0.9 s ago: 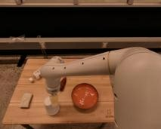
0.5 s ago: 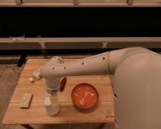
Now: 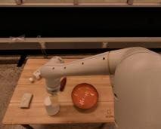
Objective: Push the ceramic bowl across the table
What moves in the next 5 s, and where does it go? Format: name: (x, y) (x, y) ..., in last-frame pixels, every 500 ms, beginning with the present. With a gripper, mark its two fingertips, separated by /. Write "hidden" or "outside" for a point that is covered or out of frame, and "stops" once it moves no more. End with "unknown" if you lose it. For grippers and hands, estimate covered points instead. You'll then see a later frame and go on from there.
orange ceramic bowl: (85, 96) (85, 96) (85, 96) (85, 96) (85, 96) (85, 96) (85, 96) (86, 92) (88, 87) (89, 82) (89, 78)
robot's right gripper: (55, 108)/(50, 92) (55, 109)/(50, 92) (55, 109)/(50, 92) (56, 108)/(51, 92) (70, 106)/(66, 89) (83, 106)/(80, 90) (89, 104)/(86, 89) (90, 100)/(87, 86) (91, 94)/(88, 81) (92, 89)/(88, 77) (91, 84)/(88, 73)

